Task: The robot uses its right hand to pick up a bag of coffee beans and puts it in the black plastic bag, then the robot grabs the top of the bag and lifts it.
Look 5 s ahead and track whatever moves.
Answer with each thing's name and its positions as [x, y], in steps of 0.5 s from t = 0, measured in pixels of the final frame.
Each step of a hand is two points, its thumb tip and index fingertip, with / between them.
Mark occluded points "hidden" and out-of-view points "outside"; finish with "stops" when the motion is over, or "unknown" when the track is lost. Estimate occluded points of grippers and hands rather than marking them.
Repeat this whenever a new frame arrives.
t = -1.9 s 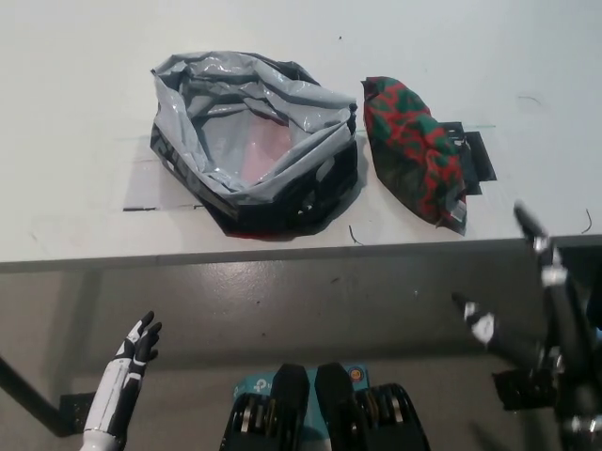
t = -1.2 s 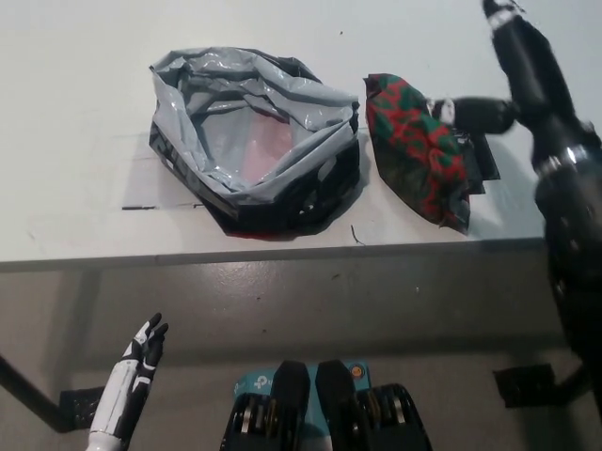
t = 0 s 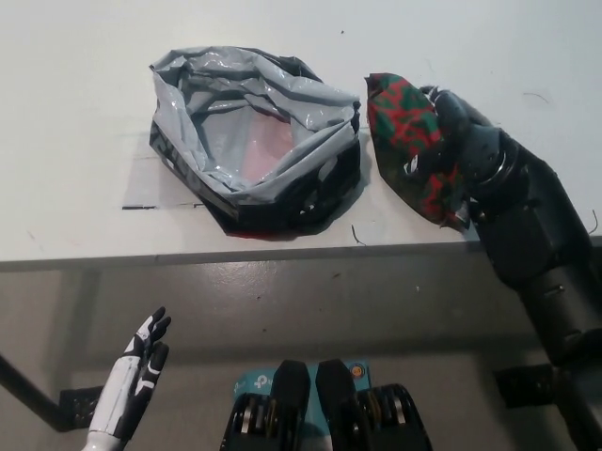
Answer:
red and green patterned coffee bean bag: [418, 149] [418, 149] [421, 146] [445, 143] [450, 125] [434, 70] [402, 26] [381, 2] hidden [235, 16] [248, 53]
left robot hand: [164, 345]/[163, 307] [164, 343]/[163, 305] [167, 336]/[165, 298] [167, 337]/[165, 299] [167, 338]/[165, 300] [167, 339]/[165, 302] [168, 340]/[166, 303] [171, 341]/[167, 303] [175, 339]/[172, 301] [177, 332]/[174, 293] [178, 329]/[175, 290]
right robot hand: [404, 169]/[419, 90] [398, 166]/[428, 117] [408, 152]/[437, 122] [439, 132]/[469, 129] [459, 114]/[475, 121] [455, 73]/[461, 81] [433, 27]/[438, 31] [418, 0]/[423, 0] outside [276, 8]/[284, 6] [279, 46]/[287, 34]

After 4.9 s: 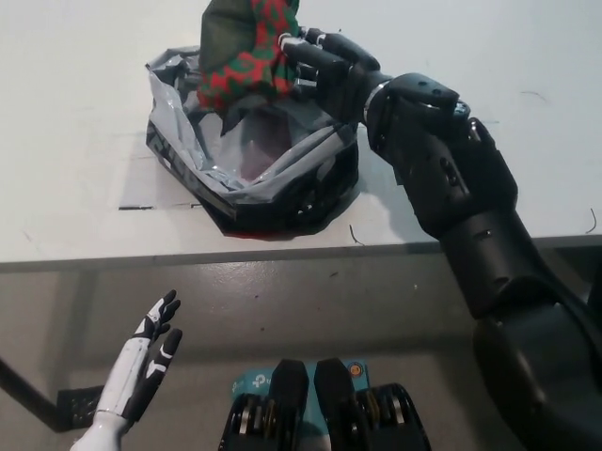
red and green patterned coffee bean bag: [248, 49] [246, 72] [246, 91] [249, 103] [242, 136] [241, 144] [241, 144] [241, 144] [243, 141] [247, 137] [249, 138]
left robot hand: [178, 330]/[174, 291] [180, 325]/[177, 286] [182, 320]/[179, 280] [183, 316]/[180, 278] [185, 313]/[182, 275] [185, 313]/[183, 275] [186, 314]/[183, 275] [186, 313]/[183, 273] [186, 312]/[184, 272] [187, 310]/[185, 269] [188, 304]/[186, 264]
right robot hand: [280, 40]/[289, 31] [275, 66]/[278, 47] [272, 87]/[271, 60] [273, 99]/[265, 60] [267, 133]/[266, 59] [289, 131]/[290, 38] [308, 129]/[307, 30] [309, 146]/[306, 52] [327, 163]/[331, 79] [342, 165]/[356, 97] [344, 136]/[363, 92]

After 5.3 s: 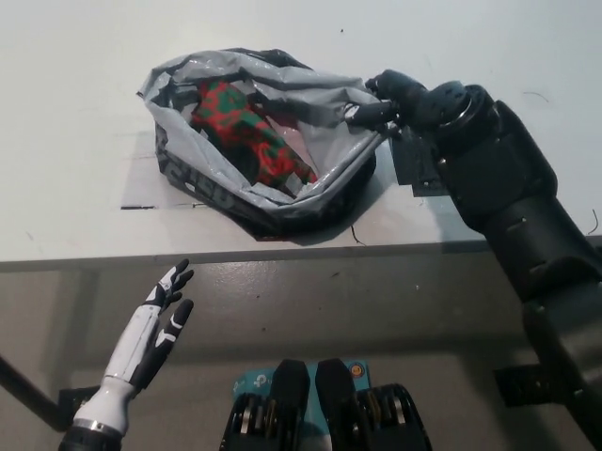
red and green patterned coffee bean bag: [250, 139] [247, 139] [227, 134] hidden hidden hidden hidden hidden hidden hidden hidden
black plastic bag with grey lining: [262, 142] [257, 139] [239, 110] [227, 84] [270, 60] [272, 42] [234, 45] [153, 69] [159, 77] [294, 86] [286, 111]
left robot hand: [189, 301]/[186, 260] [190, 295]/[187, 255] [191, 293]/[188, 253] [191, 292]/[189, 252] [192, 293]/[189, 253] [194, 295]/[192, 254] [196, 310]/[194, 269] [194, 329]/[190, 288] [195, 325]/[189, 285] [201, 315]/[195, 276] [206, 312]/[199, 271]
right robot hand: [343, 115]/[366, 86] [330, 98]/[354, 71] [281, 32]/[292, 5] outside outside outside outside outside outside outside [254, 92]/[252, 37]

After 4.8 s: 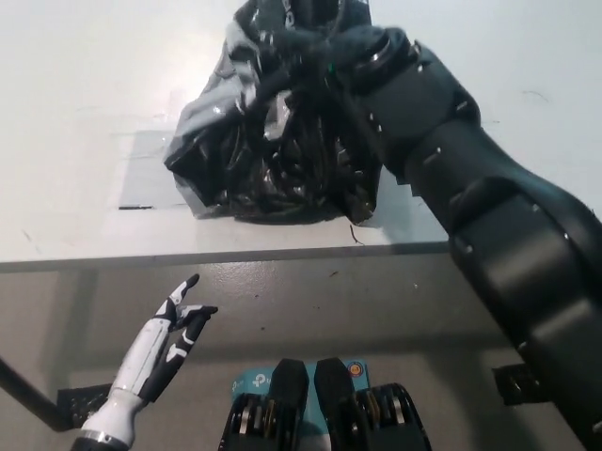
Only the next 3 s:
black plastic bag with grey lining: [280, 115] [293, 105] [274, 103] stops
left robot hand: [205, 314]/[198, 274] [207, 308]/[201, 266] [210, 313]/[205, 270] [212, 313]/[207, 271] [212, 303]/[208, 260] [208, 296]/[205, 255] [182, 327]/[182, 290]
right robot hand: [239, 103]/[242, 54] [277, 74]/[267, 11] outside outside outside [487, 265]/[513, 134] [452, 401]/[499, 273]

